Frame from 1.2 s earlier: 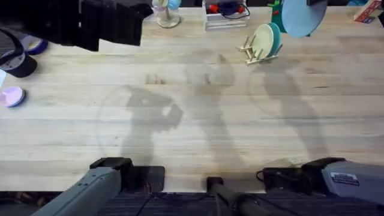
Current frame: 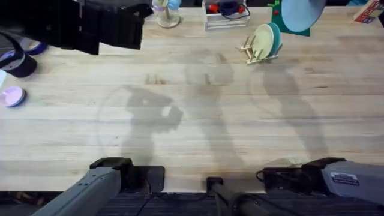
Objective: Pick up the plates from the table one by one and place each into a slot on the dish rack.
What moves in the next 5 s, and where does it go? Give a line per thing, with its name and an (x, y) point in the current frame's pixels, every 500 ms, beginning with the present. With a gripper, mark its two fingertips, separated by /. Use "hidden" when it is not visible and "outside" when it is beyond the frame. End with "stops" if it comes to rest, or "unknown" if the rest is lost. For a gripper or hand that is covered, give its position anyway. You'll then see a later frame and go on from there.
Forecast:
light blue plate: (304, 7) (294, 9) (285, 12) (277, 17) (272, 20) (267, 22) (262, 27) (261, 33) (259, 38) (258, 42) (259, 44)
robot's right gripper: outside outside (294, 1)/(294, 1) (282, 11)/(282, 11) (275, 17)/(275, 17) (274, 14)/(274, 14) (268, 20)/(268, 20) (267, 26)/(267, 26) (264, 31)/(264, 31) (263, 33)/(263, 33) (261, 39)/(262, 39)

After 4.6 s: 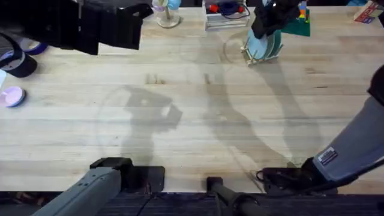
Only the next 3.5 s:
robot's right gripper: (262, 36)/(262, 36) (260, 40)/(262, 39) (261, 38)/(270, 35) (289, 16)/(307, 10) (318, 34)/(372, 22) (327, 47)/(383, 35) stops

